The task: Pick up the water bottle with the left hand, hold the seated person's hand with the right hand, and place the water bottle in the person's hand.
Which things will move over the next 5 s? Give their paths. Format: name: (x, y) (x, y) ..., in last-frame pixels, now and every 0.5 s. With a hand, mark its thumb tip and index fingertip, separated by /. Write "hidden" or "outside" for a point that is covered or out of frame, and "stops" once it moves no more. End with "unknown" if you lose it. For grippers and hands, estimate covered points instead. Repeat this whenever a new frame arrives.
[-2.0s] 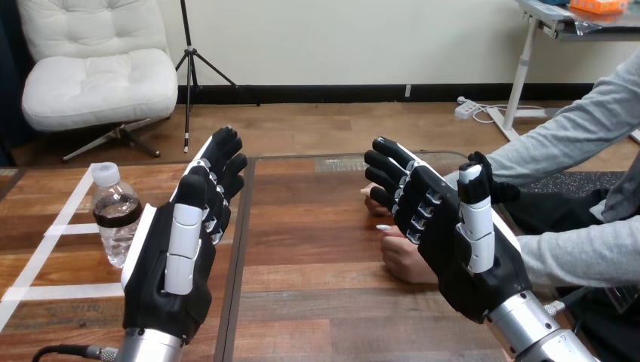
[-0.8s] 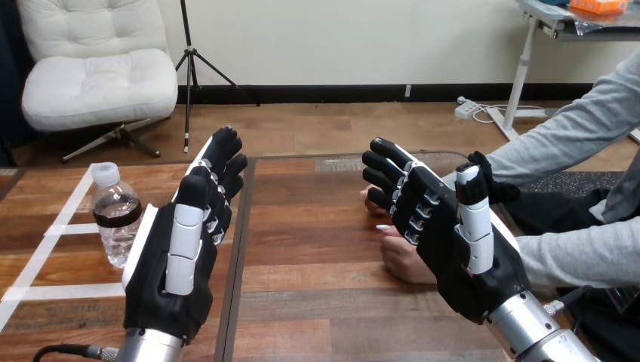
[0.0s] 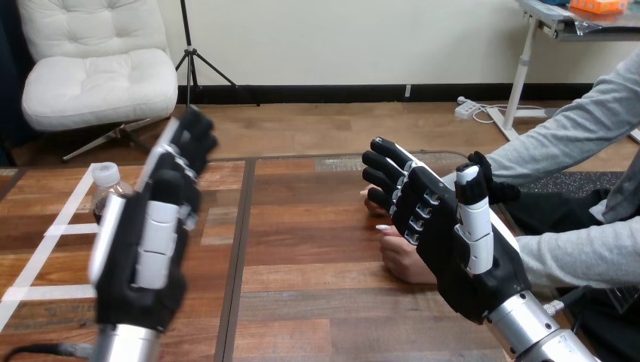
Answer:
left robot hand: (170, 171)/(193, 109) (116, 153)/(124, 84) (71, 151)/(67, 86) (27, 148)/(19, 91) (4, 151)/(0, 106) (18, 156)/(0, 120) (75, 171)/(2, 124) (124, 193)/(5, 125) (133, 199)/(1, 127) (144, 204)/(11, 131) (156, 207)/(35, 137)

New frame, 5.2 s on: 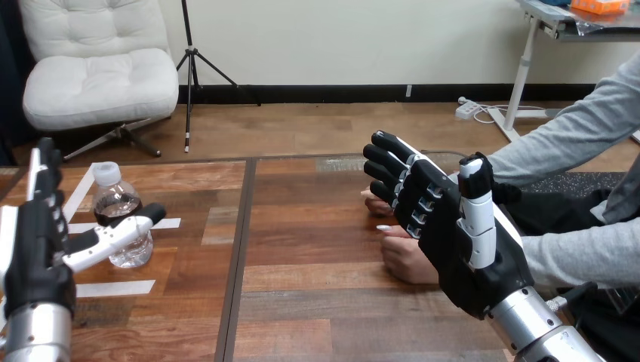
left robot hand: (162, 208)/(46, 140) (172, 201)/(62, 137) (180, 196)/(75, 137) (183, 196)/(80, 143) (184, 197)/(81, 151) (184, 198)/(82, 158) (178, 199)/(75, 162) (171, 199)/(66, 165) (165, 199)/(58, 167) (163, 196)/(56, 165) (162, 195)/(56, 164)

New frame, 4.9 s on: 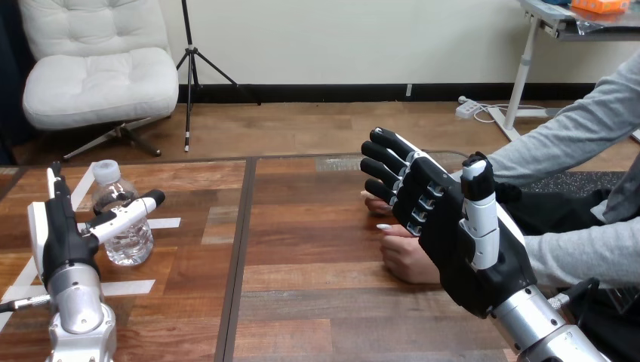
left robot hand: (162, 194)/(56, 163) (160, 198)/(55, 166) (163, 201)/(68, 171) (167, 206)/(76, 178) (170, 207)/(80, 181) (172, 208)/(82, 184) (172, 208)/(83, 186) (172, 209)/(83, 187) (172, 207)/(84, 187) (165, 204)/(76, 187) (159, 201)/(85, 185)

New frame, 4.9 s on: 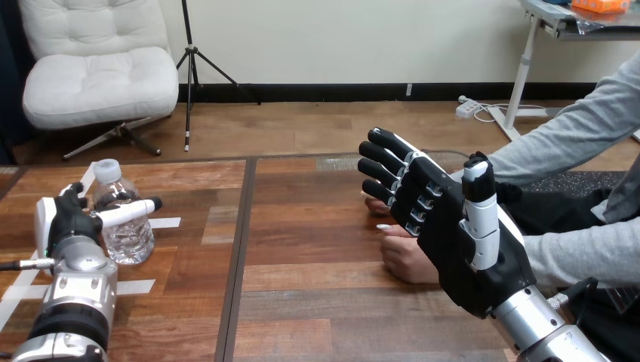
clear plastic water bottle: (122, 215) (126, 215) (135, 216) (141, 217) (144, 217) (146, 216) (143, 217) (138, 226) (140, 237) (145, 246) (152, 253)
left robot hand: (160, 202)/(81, 185) (156, 198)/(99, 186) (161, 194)/(114, 189) (167, 194)/(120, 190) (170, 194)/(123, 188) (174, 195)/(127, 187) (172, 197)/(125, 186) (168, 206)/(120, 194) (169, 217)/(121, 203) (175, 225)/(125, 210) (182, 232)/(131, 217)
right robot hand: (477, 160)/(370, 132) (478, 160)/(370, 131) (478, 160)/(370, 131) (479, 160)/(370, 131) (480, 160)/(370, 131) (480, 160)/(371, 130) (479, 160)/(371, 131) (478, 161)/(370, 132) (474, 164)/(370, 138) (468, 170)/(369, 147) (456, 185)/(371, 163)

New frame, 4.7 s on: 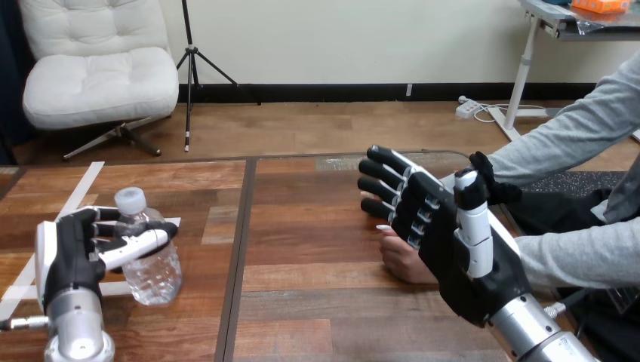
clear plastic water bottle: (147, 249) (155, 256) (164, 264) (170, 251) (173, 225) (173, 198) (171, 179) (168, 173) (169, 173) (170, 170) (170, 168)
left robot hand: (177, 228)/(127, 213) (186, 235)/(134, 219) (194, 243)/(141, 226) (200, 231)/(143, 210) (204, 208)/(141, 181) (206, 184)/(138, 151) (206, 165)/(133, 128) (203, 159)/(129, 122) (204, 158)/(130, 121) (205, 155)/(129, 117) (205, 154)/(129, 115)
right robot hand: (466, 172)/(369, 150) (450, 193)/(372, 171) (434, 214)/(375, 193) (429, 223)/(384, 198) (422, 211)/(384, 185) (423, 189)/(383, 153) (434, 167)/(391, 123) (442, 162)/(411, 117) (440, 172)/(424, 131) (425, 194)/(420, 152) (416, 213)/(418, 169)

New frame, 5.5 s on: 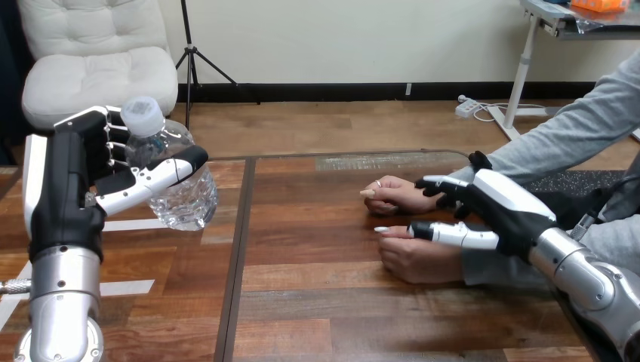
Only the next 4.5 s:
left robot hand: (206, 153)/(128, 113) (208, 152)/(129, 112) (209, 152)/(129, 112) (208, 152)/(128, 112) (203, 151)/(122, 110) (201, 155)/(119, 115) (201, 157)/(120, 117) (200, 156)/(119, 115) stops
right robot hand: (409, 230)/(416, 183) (408, 245)/(418, 194) (410, 243)/(420, 190) (412, 246)/(421, 189) (419, 265)/(423, 199) (438, 275)/(437, 203) (451, 275)/(447, 202) (458, 277)/(451, 204) (466, 285)/(456, 215) (472, 292)/(460, 224)

